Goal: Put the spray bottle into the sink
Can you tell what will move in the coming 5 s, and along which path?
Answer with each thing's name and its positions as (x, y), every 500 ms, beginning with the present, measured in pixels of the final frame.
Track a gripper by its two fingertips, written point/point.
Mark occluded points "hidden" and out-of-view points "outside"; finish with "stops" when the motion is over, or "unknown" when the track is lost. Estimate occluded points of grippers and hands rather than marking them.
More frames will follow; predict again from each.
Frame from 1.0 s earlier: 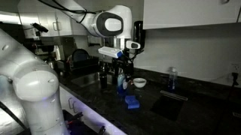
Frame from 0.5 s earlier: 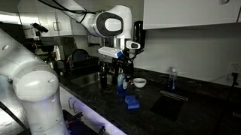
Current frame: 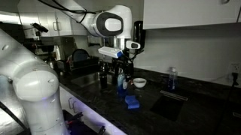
gripper: (127, 81)/(117, 76) (127, 81)/(117, 76) (127, 81)/(117, 76) (127, 81)/(117, 76) (125, 79)/(115, 75) (115, 62)/(106, 60) (108, 60)/(99, 58) (116, 66)/(106, 66) (126, 71)/(115, 71) (128, 77)/(118, 76) (124, 78)/(115, 77)

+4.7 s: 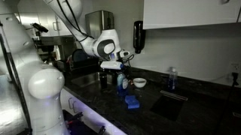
blue spray bottle: (122, 81) (123, 81) (124, 81) (125, 81) (121, 75) (112, 70) (104, 77) (99, 87) (99, 93) (100, 92) (102, 92)
gripper: (127, 78)/(117, 77) (124, 78)/(116, 77) (125, 79)/(121, 78) (126, 79)/(123, 78) (124, 72)/(121, 72) (112, 67)/(109, 67) (103, 74)/(101, 74) (100, 87)/(97, 87) (101, 90)/(98, 90) (105, 87)/(98, 87) (110, 83)/(101, 84)

